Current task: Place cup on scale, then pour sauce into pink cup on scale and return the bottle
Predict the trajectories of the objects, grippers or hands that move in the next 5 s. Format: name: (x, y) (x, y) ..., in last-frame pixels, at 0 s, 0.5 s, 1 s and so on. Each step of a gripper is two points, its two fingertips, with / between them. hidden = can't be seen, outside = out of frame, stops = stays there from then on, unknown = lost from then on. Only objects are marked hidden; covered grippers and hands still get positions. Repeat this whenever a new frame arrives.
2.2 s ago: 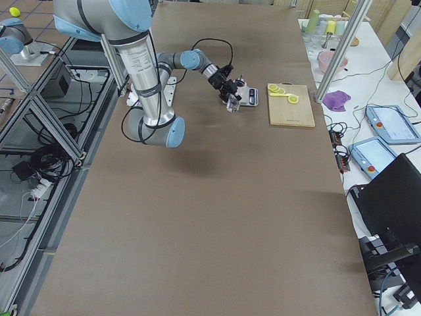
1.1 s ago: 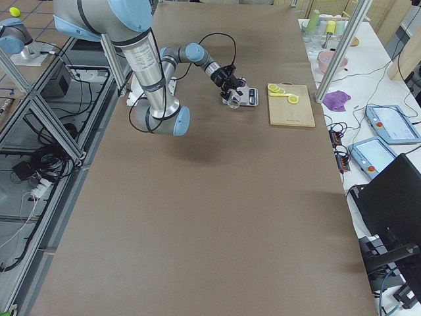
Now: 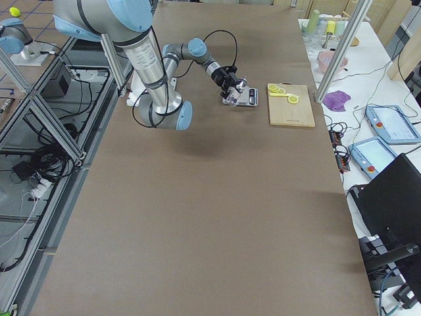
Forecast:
clear glass sauce bottle with metal spout: (236, 93) (236, 92) (236, 91) (235, 90) (234, 90) (232, 89) (231, 88) (229, 87) stops
black two-finger gripper: (241, 91)/(230, 101) (240, 89)/(230, 100) (240, 88)/(230, 99) (239, 87)/(229, 98) (237, 86)/(228, 97) (236, 85)/(227, 97) (234, 84)/(226, 96) (232, 83)/(225, 95) stops

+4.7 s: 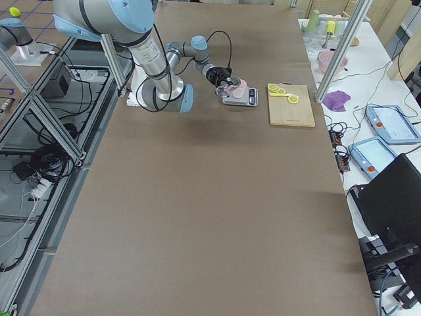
clear glass sauce bottle with metal spout: (228, 87) (227, 87) (226, 86) (225, 86) (225, 86) (226, 84) (226, 81) (227, 83) (228, 81) (229, 79) (232, 79)
black two-finger gripper: (230, 83)/(223, 94) (229, 83)/(222, 94) (228, 82)/(222, 94) (227, 82)/(221, 93) (227, 82)/(221, 93) (228, 80)/(221, 91) (229, 78)/(222, 88) (230, 82)/(221, 91) (231, 82)/(221, 88) (232, 83)/(222, 86) (235, 85)/(224, 85)

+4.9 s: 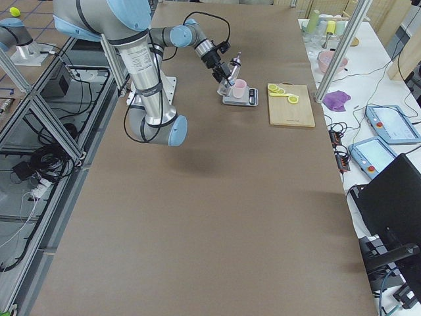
clear glass sauce bottle with metal spout: (230, 78) (239, 81) (248, 84) (253, 93) (254, 110) (253, 134) (251, 153) (248, 163) (246, 169) stops
black two-finger gripper: (233, 84)/(222, 84) (242, 89)/(231, 87) (250, 94)/(241, 89) (255, 105)/(246, 97) (257, 122)/(249, 112) (256, 145)/(250, 133) (255, 163)/(250, 150) (252, 173)/(247, 160) (251, 179)/(246, 166) stops

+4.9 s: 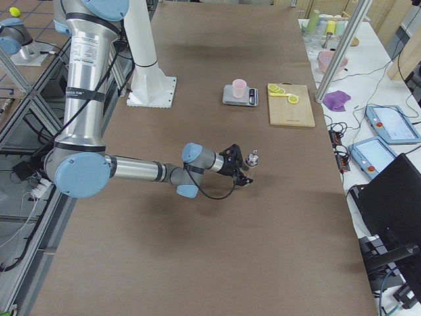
black two-finger gripper: (253, 181)/(247, 168) (253, 182)/(248, 169) (253, 184)/(248, 171) (252, 184)/(248, 172) (252, 184)/(248, 172) (252, 184)/(247, 170) (251, 184)/(246, 168) (250, 186)/(245, 168) (248, 189)/(242, 170) (243, 190)/(238, 171) (237, 190)/(233, 171)

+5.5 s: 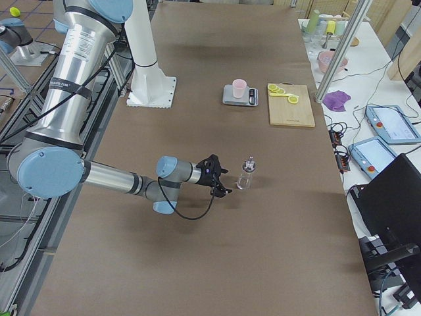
black two-finger gripper: (232, 191)/(228, 171) (226, 204)/(223, 182) (222, 215)/(221, 195) (220, 224)/(223, 210) (218, 230)/(223, 222) (216, 228)/(219, 218) (213, 226)/(215, 214) (211, 226)/(213, 214) (210, 227)/(213, 215) (212, 232)/(214, 219) (216, 231)/(218, 219)

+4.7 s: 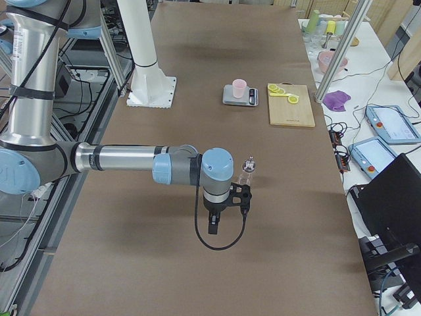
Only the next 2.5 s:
black two-finger gripper: (212, 234)/(215, 221) (218, 229)/(220, 216) (223, 223)/(225, 211) (225, 221)/(226, 209) (225, 219)/(226, 207) (226, 217)/(227, 206)

